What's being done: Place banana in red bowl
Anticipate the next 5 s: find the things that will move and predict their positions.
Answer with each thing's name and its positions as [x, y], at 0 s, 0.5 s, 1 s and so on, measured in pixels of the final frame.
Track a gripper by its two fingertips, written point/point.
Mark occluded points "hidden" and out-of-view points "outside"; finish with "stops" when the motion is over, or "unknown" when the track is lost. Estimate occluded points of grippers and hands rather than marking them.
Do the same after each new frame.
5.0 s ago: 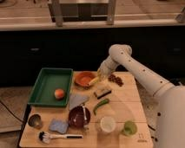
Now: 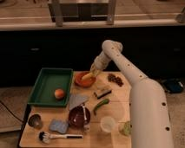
robot's right gripper: [93, 76]/[92, 75] [93, 76]/[92, 74] [93, 76]/[92, 74] [94, 76]/[93, 74] [94, 76]/[93, 74] [95, 76]/[94, 74] [95, 76]/[94, 74] [96, 76]/[94, 74] [97, 78]/[93, 72] [99, 81]/[91, 68] [99, 81]/[90, 68]

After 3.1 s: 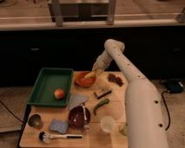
yellow banana: [91, 75] [91, 75] [91, 75] [90, 75] [88, 78] stops
robot's right gripper: [95, 76]/[94, 74] [96, 76]/[95, 74] [97, 79]/[93, 71] [99, 81]/[91, 68] stops

